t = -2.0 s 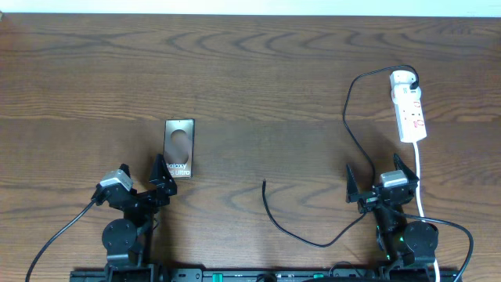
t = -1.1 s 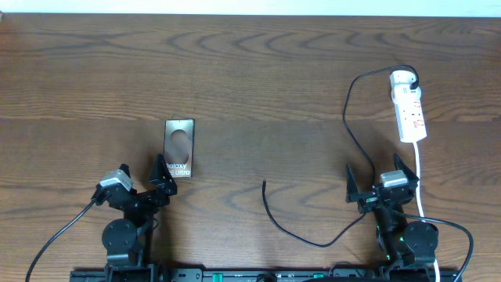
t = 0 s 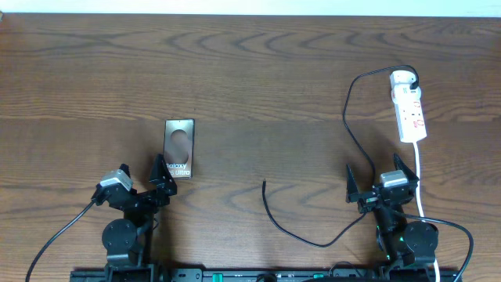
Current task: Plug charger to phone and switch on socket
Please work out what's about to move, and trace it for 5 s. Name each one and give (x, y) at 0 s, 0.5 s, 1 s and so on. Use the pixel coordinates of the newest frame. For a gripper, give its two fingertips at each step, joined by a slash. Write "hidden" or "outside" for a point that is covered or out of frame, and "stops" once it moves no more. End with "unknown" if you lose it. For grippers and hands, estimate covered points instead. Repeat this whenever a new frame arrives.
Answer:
robot's left gripper: (129, 165)/(161, 157) (129, 165)/(161, 157) (128, 165)/(161, 157) (128, 165)/(161, 157) (115, 140)/(153, 129) (123, 105)/(162, 99) (132, 116)/(171, 110) (137, 122)/(174, 118) (155, 135)/(190, 134) (157, 143)/(191, 142) (158, 144)/(192, 144)

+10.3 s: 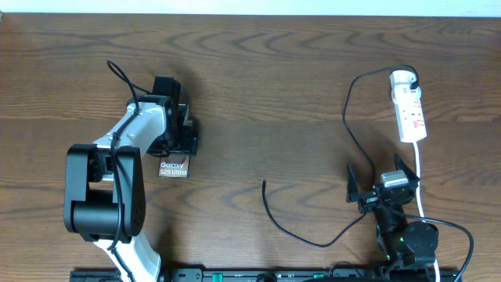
Galaxy smartphone: (175, 148) (175, 148) (175, 148) (175, 148) (178, 137) (181, 125) (183, 114) (185, 104) stops
robot's left gripper: (166, 150)/(193, 152) (167, 150)/(191, 152) (167, 150)/(191, 152) (167, 150)/(191, 152) (168, 147)/(193, 148) (171, 126)/(197, 126) (186, 118)/(200, 99) (190, 117)/(184, 85) stops

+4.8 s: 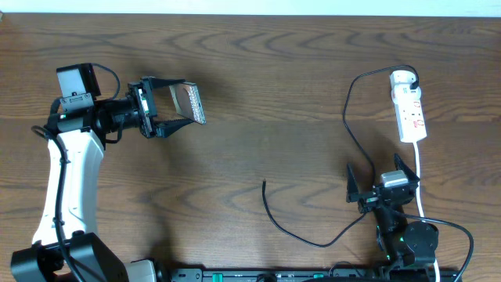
Galaxy smartphone: (187, 103) (184, 104) (179, 122) (174, 127) (173, 123) (175, 124) (178, 126) (179, 127) (180, 130) (188, 133) (197, 133)
robot's left gripper: (191, 114)/(184, 82) (187, 114)/(182, 83) (179, 133)/(179, 104) (172, 139)/(174, 110) (170, 135)/(172, 106) (172, 137)/(175, 109) (176, 139)/(180, 111) (174, 139)/(175, 111) (177, 146)/(178, 119) (187, 147)/(188, 120) (196, 144)/(197, 117)
robot's right gripper: (349, 165)/(393, 156) (349, 165)/(393, 156) (349, 165)/(393, 156) (347, 165)/(390, 154) (341, 139)/(383, 122) (292, 76)/(303, 59) (236, 104)/(243, 109) (214, 111)/(225, 120) (201, 125)/(213, 129) (196, 128)/(210, 130) (199, 128)/(208, 128)

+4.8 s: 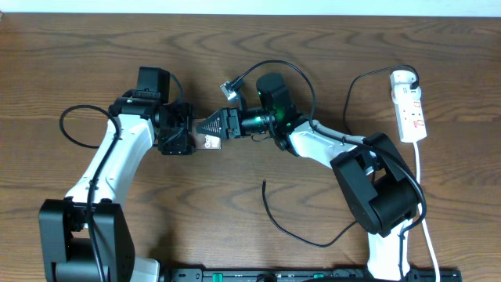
Galaxy smartphone: (196, 134) (199, 132) (199, 132) (203, 132) (203, 132) (203, 132) (203, 132) (203, 132) (203, 132) (225, 107) (247, 82)
robot's left gripper: (193, 146)/(194, 120) (197, 144)/(198, 117) (197, 144)/(199, 117) (201, 144)/(203, 117) (201, 144)/(203, 117) (201, 144)/(203, 117) (201, 144)/(203, 117) (201, 144)/(203, 117) (200, 144)/(202, 117) (198, 134)/(206, 102) (203, 103)/(217, 74)
robot's right gripper: (198, 128)/(209, 129) (200, 128)/(208, 128) (200, 130)/(208, 131) (200, 130)/(206, 131) (200, 130)/(205, 131) (201, 130)/(205, 131) (202, 132)/(207, 132) (204, 132)/(206, 132) (204, 132)/(205, 132) (216, 121)/(217, 121) (254, 82)/(254, 82)

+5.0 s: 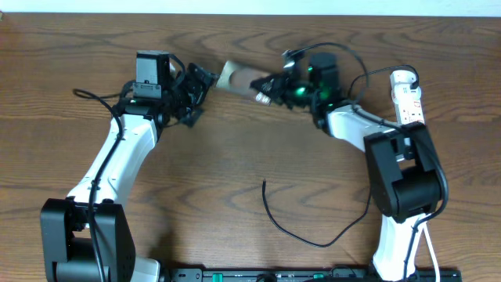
Galaxy smartphone: (247, 82) (253, 52) (217, 74) (214, 78) (211, 81) (207, 85) (205, 83) (204, 83) (196, 86) (178, 96) (170, 107)
robot's left gripper: (203, 103)/(217, 74) (215, 77)/(222, 59) (210, 76)/(213, 60) (191, 71)/(193, 53) (181, 70)/(183, 52) (185, 67)/(186, 53) (183, 66)/(183, 62) (183, 65)/(183, 64) (182, 65)/(182, 65) (145, 75)/(145, 75) (150, 84)/(150, 84)
robot's right gripper: (254, 82)/(254, 82) (262, 54)/(262, 54) (225, 76)/(225, 76) (219, 82)/(219, 82) (216, 83)/(217, 83) (213, 86)/(213, 87) (212, 86)/(212, 86) (212, 86)/(212, 86) (213, 77)/(218, 94) (227, 81)/(234, 94) (250, 82)/(259, 96)

